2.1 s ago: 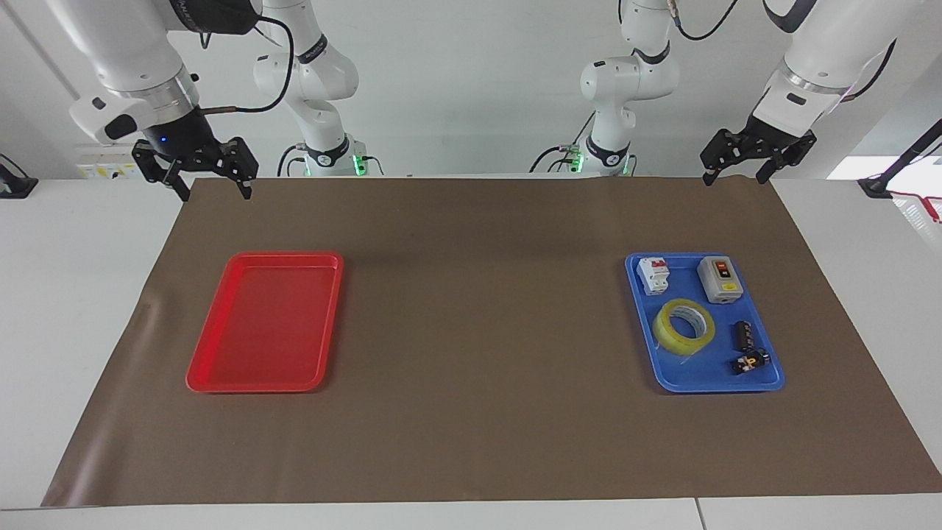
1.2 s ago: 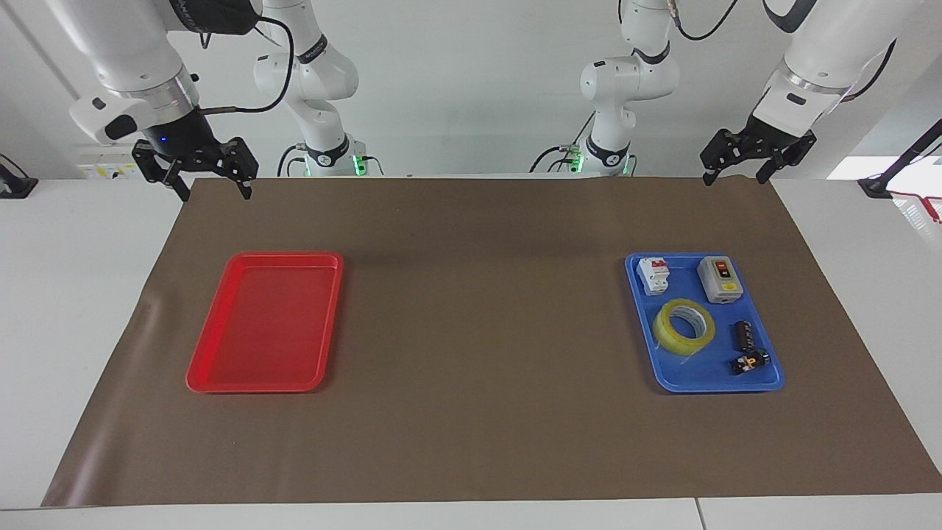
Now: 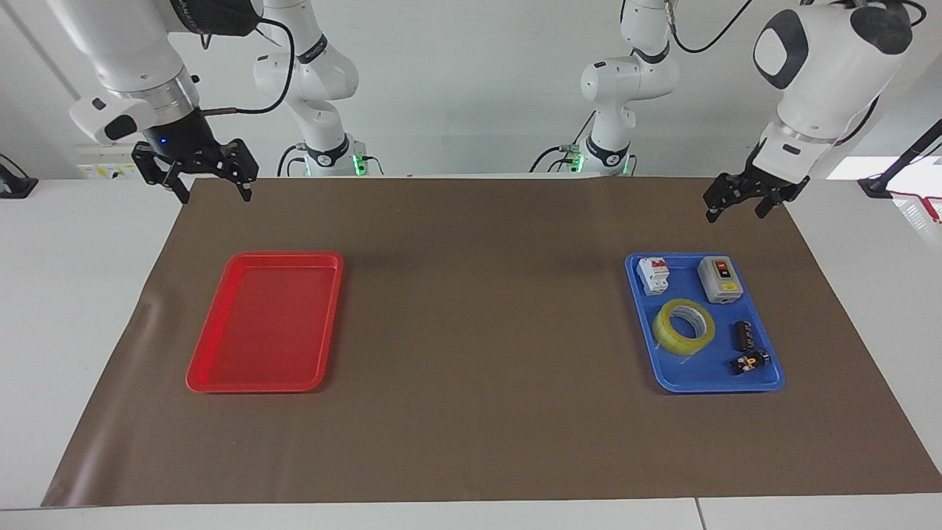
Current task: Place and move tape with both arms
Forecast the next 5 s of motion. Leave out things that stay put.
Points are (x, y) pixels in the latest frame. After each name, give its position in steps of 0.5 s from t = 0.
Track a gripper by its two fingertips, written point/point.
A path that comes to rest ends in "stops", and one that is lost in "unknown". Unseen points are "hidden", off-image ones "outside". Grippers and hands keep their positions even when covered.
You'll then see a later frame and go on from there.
yellow tape roll: (683, 327) (683, 327) (683, 327) (683, 327) (683, 324) (650, 314) (556, 304) (470, 304) (465, 315) stops
robot's left gripper: (714, 220)/(760, 215) (709, 291)/(747, 284) (697, 315)/(729, 308) (696, 324)/(718, 318) (697, 323)/(705, 321) (695, 307)/(704, 305) (561, 293)/(569, 290) (480, 300)/(488, 297) (479, 308)/(489, 303) (530, 298)/(566, 277) (681, 243)/(724, 230)
robot's right gripper: (188, 199)/(246, 198) (187, 199)/(245, 198) (187, 199)/(245, 198) (187, 199)/(245, 198) (187, 199)/(245, 198) (187, 199)/(245, 198) (186, 199)/(244, 198) (180, 200)/(238, 200) (183, 201)/(241, 200) (195, 201)/(252, 199) (240, 218)/(294, 215)

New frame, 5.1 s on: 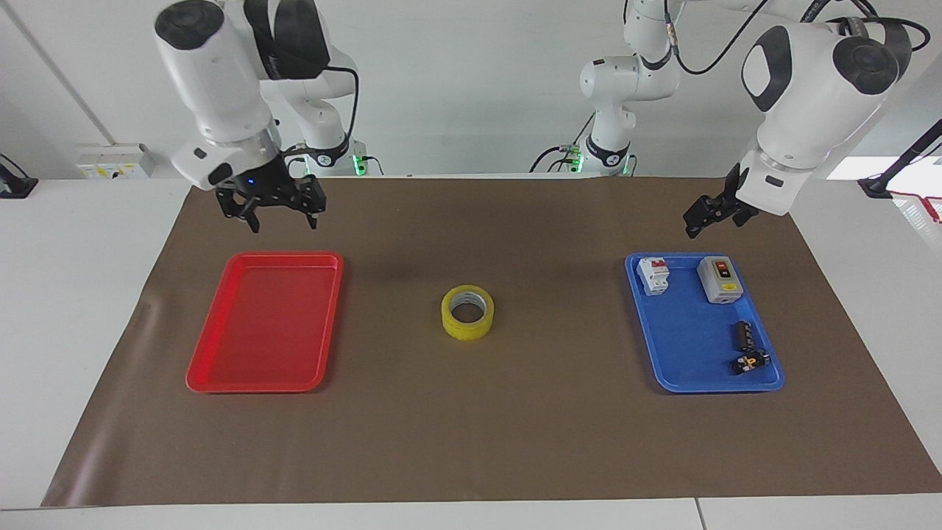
yellow tape roll: (467, 312) (467, 312) (467, 312) (467, 312) (450, 312) (394, 309) (285, 300) (262, 306) (267, 308) (272, 310) (274, 311)
robot's left gripper: (691, 235)/(734, 223) (688, 210)/(734, 206) (715, 202)/(763, 200) (710, 206)/(756, 205) (707, 198)/(754, 199) (704, 198)/(752, 199) (699, 196)/(747, 198) (700, 196)/(748, 198) stops
robot's right gripper: (255, 227)/(308, 224) (361, 285)/(407, 281) (415, 308)/(456, 303) (421, 321)/(458, 315) (430, 321)/(444, 319) (367, 317)/(377, 316) (250, 316)/(261, 313) (237, 321)/(246, 318) (243, 323)/(252, 320) (246, 326)/(265, 320) (203, 305)/(253, 302)

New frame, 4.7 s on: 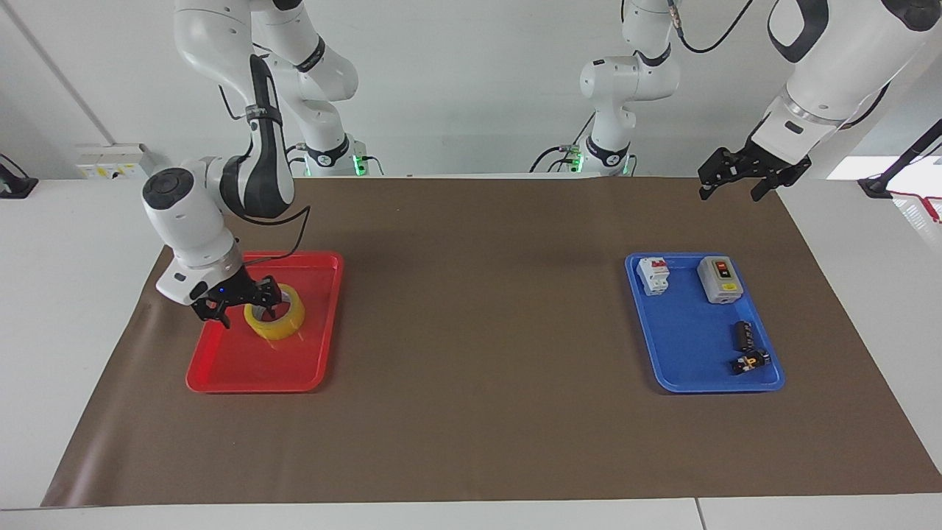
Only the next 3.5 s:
robot's right gripper: (231, 326)/(270, 317) (195, 274)/(247, 276) (177, 178)/(231, 185) (203, 180)/(257, 184) (203, 179)/(257, 183) (203, 178)/(256, 182) (197, 183)/(251, 187) (197, 184)/(252, 185)

